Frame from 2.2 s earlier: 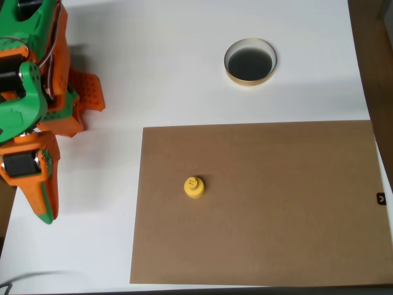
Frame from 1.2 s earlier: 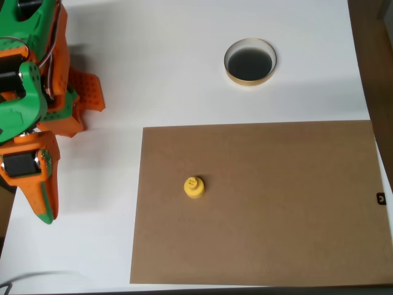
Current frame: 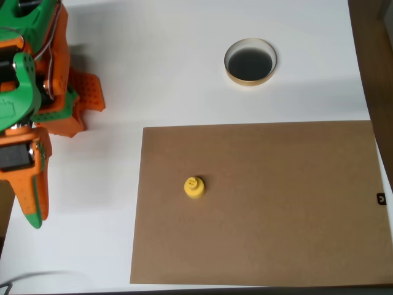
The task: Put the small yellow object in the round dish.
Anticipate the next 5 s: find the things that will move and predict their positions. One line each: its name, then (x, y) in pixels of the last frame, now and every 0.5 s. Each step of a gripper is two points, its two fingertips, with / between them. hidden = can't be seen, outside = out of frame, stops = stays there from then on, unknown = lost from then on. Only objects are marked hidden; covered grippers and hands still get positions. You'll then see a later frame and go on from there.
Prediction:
small yellow peg: (194, 187) (194, 187) (194, 187) (194, 187) (194, 187) (194, 187) (194, 187) (194, 187) (195, 187) (200, 177) (221, 128)
gripper: (43, 223)/(40, 226) (43, 227)/(34, 239) (74, 236)/(75, 260) (119, 217)/(135, 240) (152, 194)/(173, 212) (169, 176)/(194, 189) (181, 183)/(205, 196) (184, 188)/(201, 198) (187, 184)/(200, 192) (192, 175)/(203, 180) (215, 130)/(228, 130)

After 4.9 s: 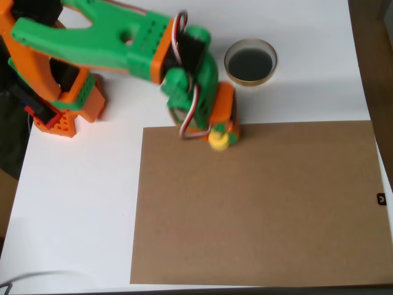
small yellow peg: (219, 140) (232, 84) (239, 66) (245, 47) (252, 58) (254, 63) stops
gripper: (211, 139)/(224, 140) (225, 90)/(236, 86) (234, 66)/(245, 62) (238, 55)/(248, 50) (243, 64)/(255, 58) (240, 64)/(262, 54) (219, 77)/(246, 64) (147, 160)/(174, 160) (74, 209)/(82, 225) (36, 219)/(24, 237) (34, 223)/(18, 239)

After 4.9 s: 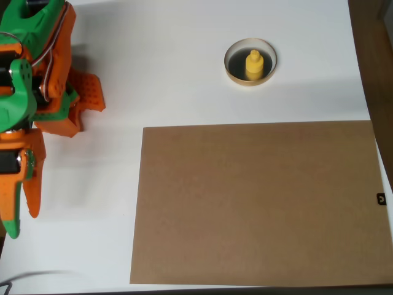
gripper: (32, 222)/(17, 238) (37, 227)/(23, 241) (33, 230)/(24, 238) (28, 233)/(28, 233) stops

